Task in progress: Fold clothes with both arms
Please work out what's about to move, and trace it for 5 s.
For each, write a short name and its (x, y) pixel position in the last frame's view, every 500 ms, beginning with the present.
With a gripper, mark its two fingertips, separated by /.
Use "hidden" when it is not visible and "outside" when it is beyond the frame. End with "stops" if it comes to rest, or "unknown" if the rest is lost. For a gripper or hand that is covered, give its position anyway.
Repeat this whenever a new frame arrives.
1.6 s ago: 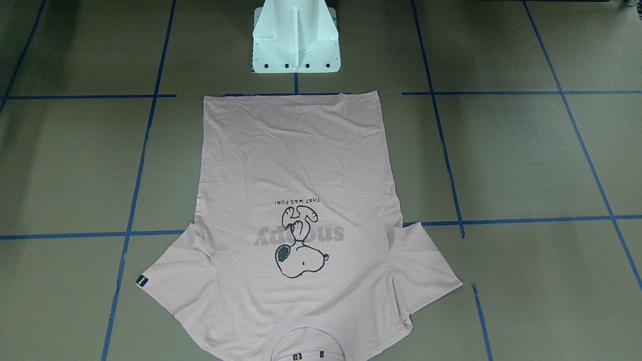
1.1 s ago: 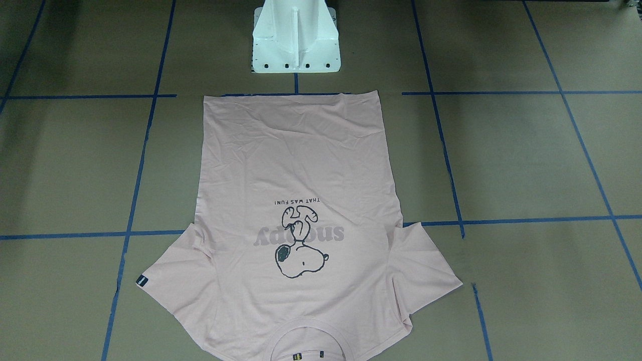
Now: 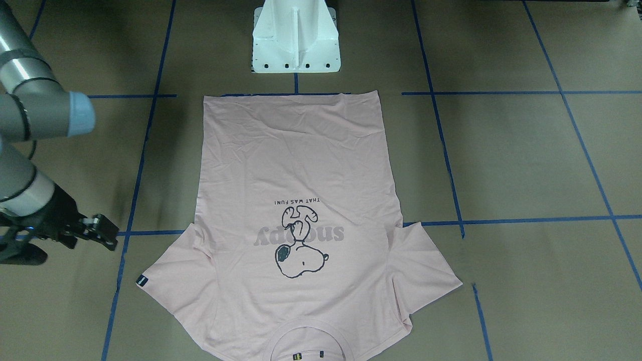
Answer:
robot's left gripper: outside outside outside outside outside outside outside outside outside (567, 190)/(530, 177) (483, 244)/(451, 239)
robot's right gripper: (109, 245)/(68, 245) (151, 297)/(120, 289) (152, 297)/(127, 289) (154, 291)/(132, 284) (147, 288)/(142, 287) (168, 287)/(168, 287) (219, 291)/(218, 291) (238, 296)/(237, 296) (260, 294)/(235, 289) (248, 248)/(208, 244) (209, 203)/(171, 202)

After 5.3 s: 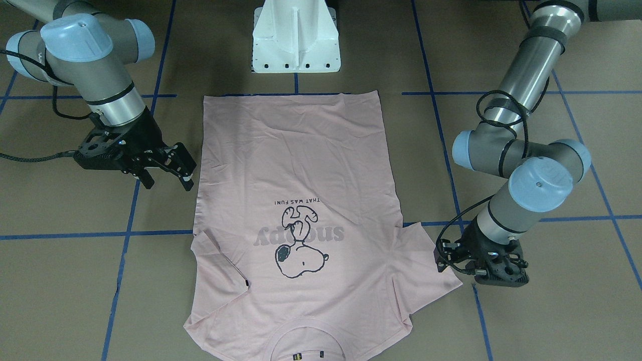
robot's left gripper: (467, 274)/(438, 271) (470, 285)/(452, 284) (469, 290)/(452, 289) (462, 291)/(453, 290) (439, 284)/(438, 284) (394, 277)/(393, 277) (377, 303)/(377, 303) (373, 264)/(353, 262) (403, 200)/(375, 194) (408, 191)/(379, 184) (409, 192)/(379, 185)
robot's right gripper: (189, 190)/(153, 189) (180, 191)/(144, 189) (180, 193)/(143, 190) (178, 195)/(141, 192) (183, 196)/(146, 193) (185, 195)/(148, 193) (185, 195)/(148, 193) (209, 185)/(173, 183) (249, 144)/(220, 137) (234, 119)/(212, 110) (218, 110)/(198, 100)

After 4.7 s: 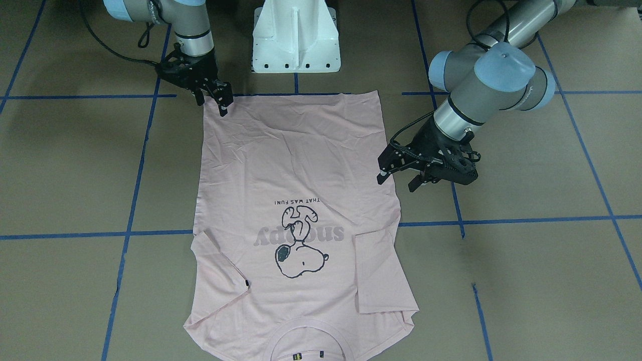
pink Snoopy T-shirt: (299, 235) (299, 235) (299, 235) (298, 234) (297, 233) (297, 233) (297, 233) (297, 233) (297, 233) (297, 233) (290, 208)
robot's left gripper: (408, 191)/(379, 184) (409, 192)/(379, 185) (410, 193)/(380, 185) (411, 193)/(381, 185) (405, 181)/(376, 175) (381, 115)/(356, 114) (375, 90)/(354, 95) (378, 87)/(359, 93) (373, 91)/(365, 93) (368, 89)/(367, 89) (365, 67)/(365, 67)
robot's right gripper: (224, 117)/(203, 107) (219, 107)/(200, 97) (218, 107)/(200, 98) (213, 106)/(204, 102) (211, 101)/(210, 101) (214, 95)/(213, 95) (213, 95)/(213, 95) (214, 95)/(213, 95) (213, 95)/(213, 95) (213, 95)/(213, 95) (211, 70)/(210, 70)

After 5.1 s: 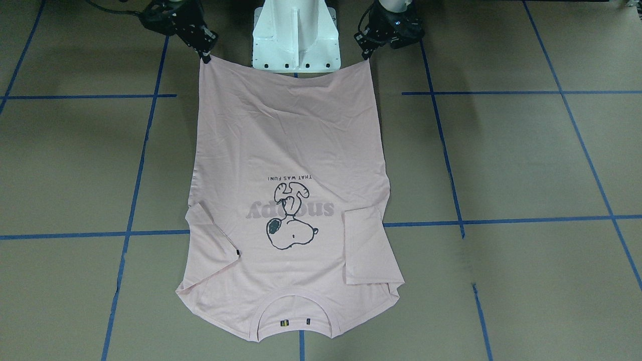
pink Snoopy T-shirt: (289, 205) (287, 192) (288, 215) (289, 227) (290, 234) (291, 240) stops
robot's left gripper: (365, 60)/(365, 61) (366, 50)/(365, 50) (373, 136)/(372, 136) (404, 215)/(404, 215) (406, 249)/(405, 249) (404, 269)/(403, 269) (403, 270)/(398, 272) (411, 266)/(396, 269) (414, 264)/(400, 267) (420, 267)/(406, 269) (427, 268)/(413, 271)
robot's right gripper: (208, 65)/(208, 65) (196, 70)/(196, 70) (202, 150)/(202, 150) (174, 226)/(173, 226) (179, 267)/(179, 266) (181, 283)/(181, 283) (186, 287)/(176, 281) (196, 245)/(172, 234) (198, 190)/(178, 180) (201, 184)/(182, 174) (202, 181)/(184, 172)

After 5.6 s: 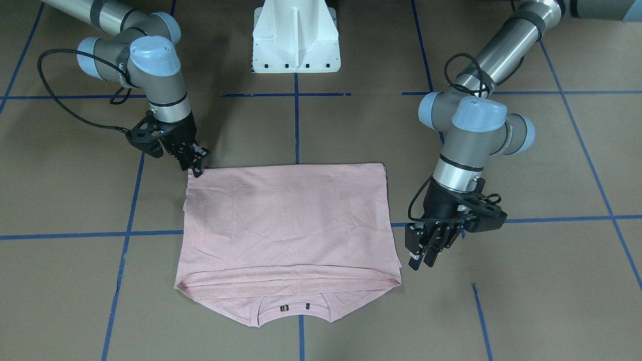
pink Snoopy T-shirt: (289, 240) (288, 240) (272, 206) (246, 153) (244, 147) (242, 142) (241, 137) (241, 137) (243, 138) (248, 139) (255, 144)
robot's left gripper: (427, 268)/(412, 271) (426, 268)/(412, 270) (424, 265)/(409, 268) (408, 225)/(395, 225) (402, 196)/(391, 196) (374, 143)/(360, 147) (359, 126)/(344, 131) (356, 131)/(342, 136) (353, 132)/(344, 136) (345, 133)/(345, 133) (362, 146)/(362, 146)
robot's right gripper: (200, 179)/(186, 171) (190, 174)/(190, 174) (191, 139)/(191, 139) (205, 54)/(204, 54) (215, 42)/(201, 38) (206, 92)/(182, 83) (200, 131)/(174, 122) (198, 135)/(171, 126) stops

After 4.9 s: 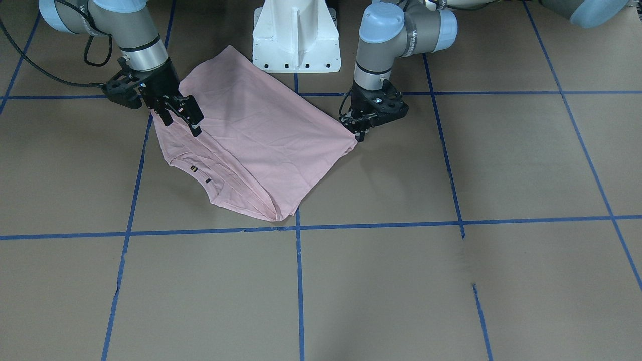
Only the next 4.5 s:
pink Snoopy T-shirt: (252, 140) (276, 166) (300, 192) (318, 211) stops
robot's left gripper: (358, 143)/(358, 143) (387, 188)/(387, 188) (398, 279)/(398, 279) (412, 286)/(398, 290) (416, 254)/(403, 257) (414, 252)/(401, 255) (413, 252)/(400, 254) (412, 251)/(399, 253) (377, 193)/(365, 196) (371, 127)/(359, 131)
robot's right gripper: (198, 137)/(171, 127) (203, 136)/(176, 127) (221, 134)/(194, 128) (248, 138)/(220, 133) (277, 140)/(252, 133) (277, 140)/(254, 132) (277, 136)/(264, 132) (273, 131)/(272, 131) (272, 124)/(271, 123) (273, 122)/(271, 122)

